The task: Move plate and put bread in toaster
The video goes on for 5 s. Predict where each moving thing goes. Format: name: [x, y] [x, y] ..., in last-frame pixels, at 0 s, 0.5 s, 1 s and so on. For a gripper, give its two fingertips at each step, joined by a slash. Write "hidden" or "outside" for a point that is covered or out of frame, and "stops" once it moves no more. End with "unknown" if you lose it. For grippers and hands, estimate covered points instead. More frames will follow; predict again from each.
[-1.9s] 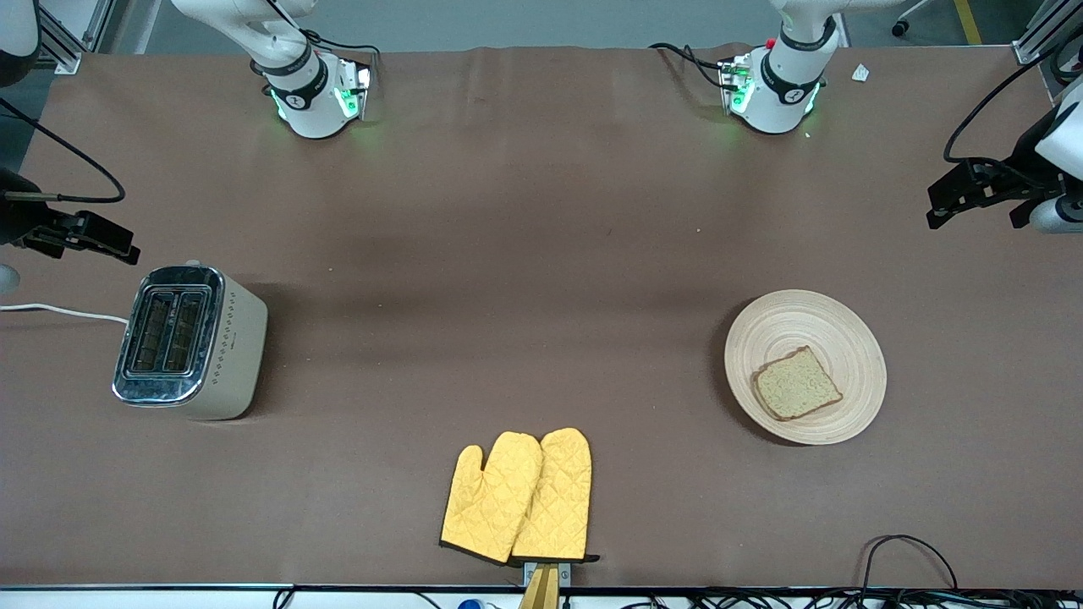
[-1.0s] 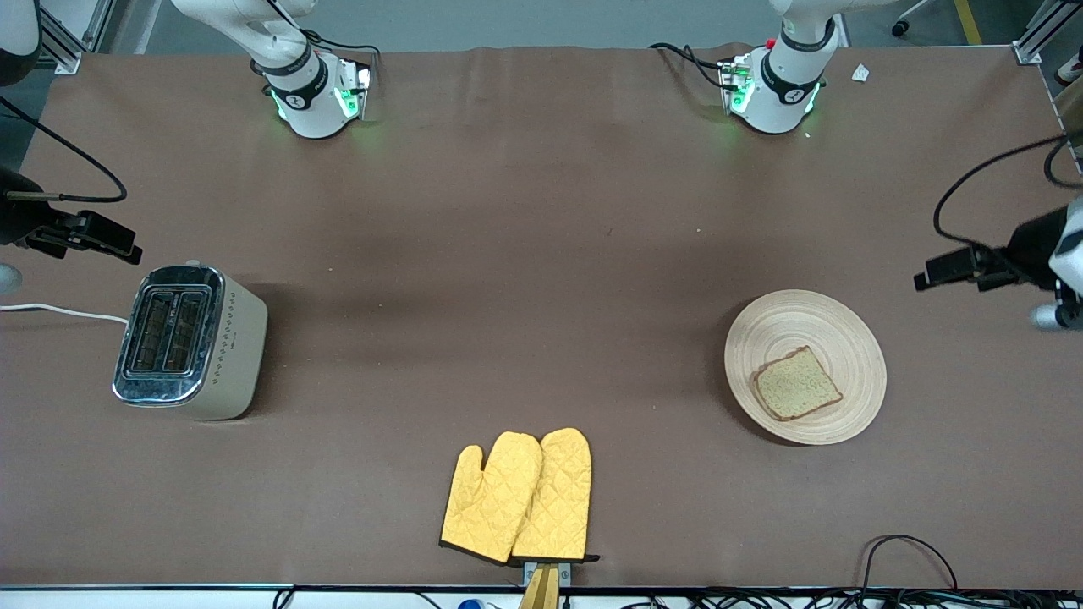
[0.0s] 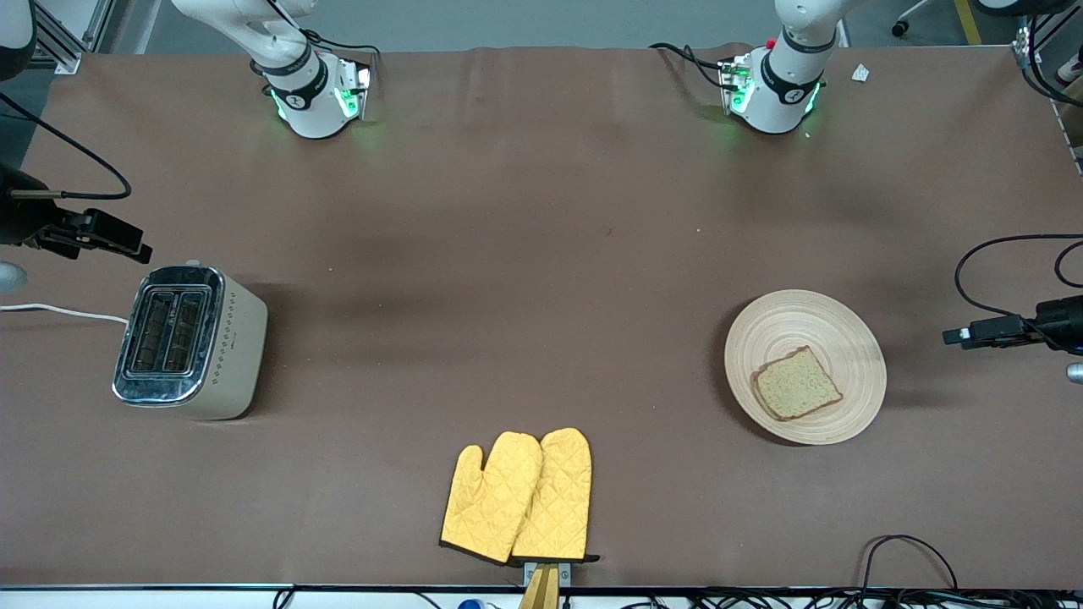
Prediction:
round wooden plate: [806, 367] [806, 367] [806, 367] [806, 367] [806, 367] [806, 367] [799, 366] [762, 375] [693, 389] [603, 390] [541, 369]
slice of bread: [797, 384] [797, 384] [797, 384] [797, 384] [797, 384] [797, 384] [787, 380] [748, 388] [677, 403] [587, 403] [524, 381]
robot's left gripper: [945, 340]/[961, 345] [907, 349]/[914, 356] [898, 349]/[904, 355] [893, 348]/[898, 354] [884, 350]/[887, 355] [870, 351]/[873, 355] [865, 355]/[865, 356] [833, 368]/[834, 369] [771, 380]/[772, 381] [678, 390]/[679, 392] [602, 365]/[604, 366]
robot's right gripper: [82, 253]/[147, 257] [83, 253]/[148, 257] [83, 253]/[148, 257] [83, 253]/[148, 257] [83, 253]/[148, 257] [83, 253]/[148, 257] [84, 256]/[149, 259] [123, 279]/[184, 281] [177, 300]/[234, 301] [249, 324]/[301, 327] [321, 329]/[371, 337]

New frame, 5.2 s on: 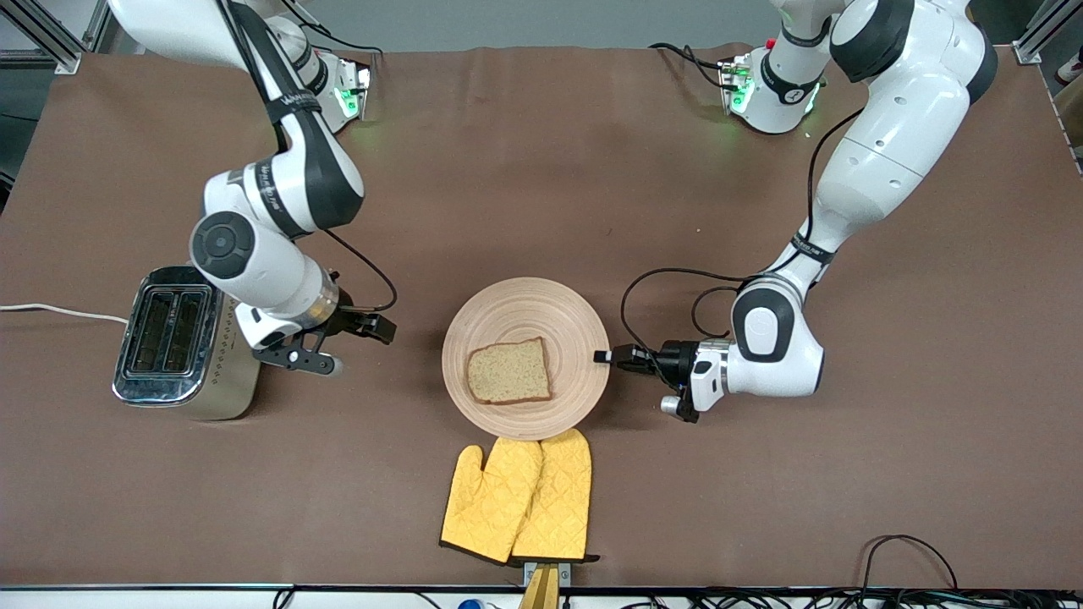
round wooden plate: [526, 359] [525, 347] [523, 336] stops
slice of bread: [509, 370] [509, 358] [508, 346] [508, 343] [508, 343] [508, 343] [508, 343] [489, 353] [391, 356] [271, 355] [174, 356]
robot's left gripper: [594, 356]/[596, 358] [589, 335]/[591, 336] [600, 350]/[612, 356] [721, 408]/[738, 415] [799, 437]/[831, 437] [877, 383]/[923, 385] [927, 324]/[994, 326] [955, 289]/[1028, 287] [973, 289]/[1046, 287] [979, 289]/[1055, 287] [983, 289]/[1059, 286]
robot's right gripper: [338, 329]/[386, 338] [388, 331]/[432, 343] [432, 331]/[463, 339] [443, 330]/[471, 336] [463, 330]/[490, 332] [469, 332]/[484, 333] [475, 333]/[476, 333] [463, 334]/[465, 334] [369, 332]/[371, 332] [249, 317]/[251, 318] [149, 317]/[151, 318]

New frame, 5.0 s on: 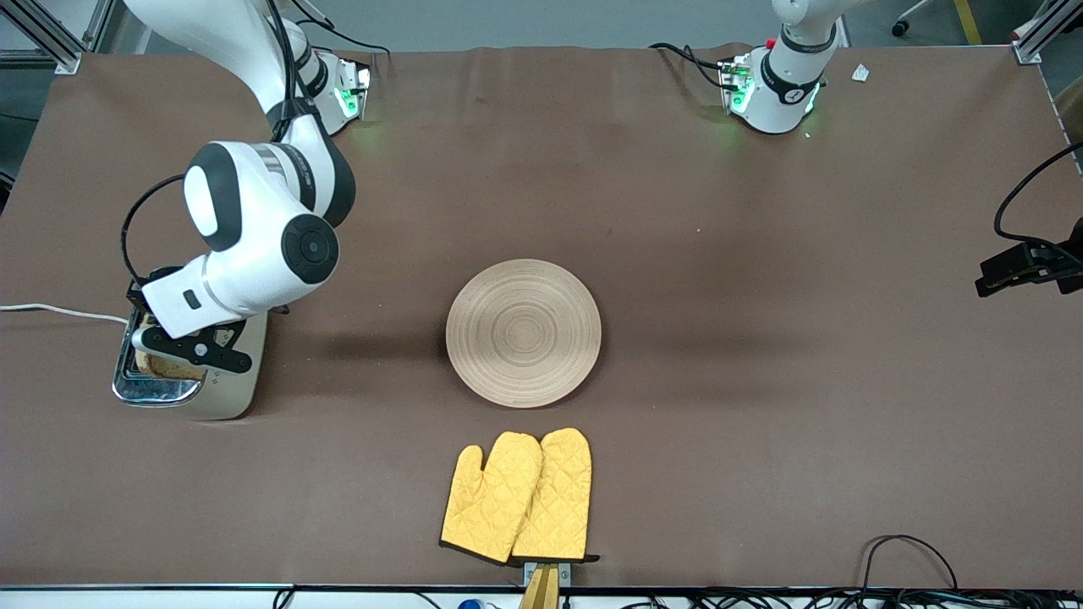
slice of bread: [174, 357] [160, 339] [140, 323] [138, 327] [135, 331] [138, 336] [146, 341] [159, 344] [160, 348] [166, 346] [178, 335]
robot's left gripper: [983, 289]/[1058, 286] [999, 281]/[1074, 276] [1003, 275]/[1080, 269] [998, 234]/[1077, 226] [986, 201]/[1064, 193] [986, 204]/[1063, 197] [976, 211]/[1052, 205] [971, 215]/[1047, 209] stops
robot's right gripper: [151, 318]/[153, 318] [145, 304]/[148, 305] [124, 291]/[127, 291] [112, 290]/[114, 290] [109, 302]/[111, 303] [118, 308]/[120, 308] [123, 313]/[125, 314] [146, 317]/[148, 317] [144, 321]/[146, 321] [146, 322]/[148, 322] [163, 320]/[192, 327]

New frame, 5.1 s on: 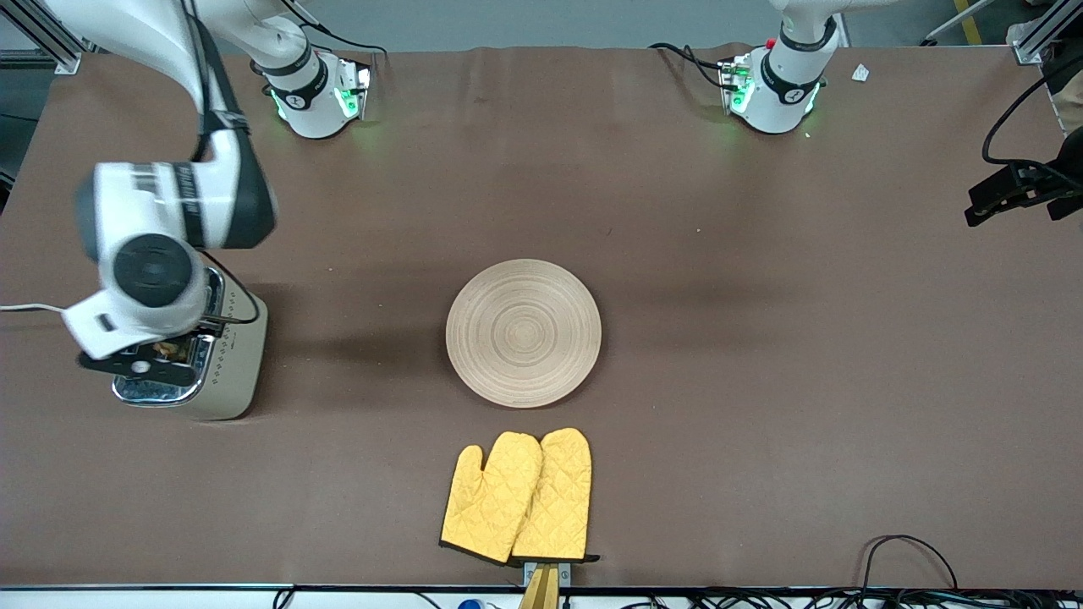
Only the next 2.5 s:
robot's left gripper: [972, 220]/[1048, 214] [969, 226]/[1045, 220] [966, 236]/[1042, 231] [960, 235]/[1037, 231] [962, 235]/[1038, 231] [934, 230]/[1010, 230]
robot's right gripper: [147, 323]/[188, 332] [74, 306]/[142, 322] [37, 246]/[106, 252] [40, 234]/[110, 236] [26, 227]/[95, 229] [39, 228]/[109, 228]

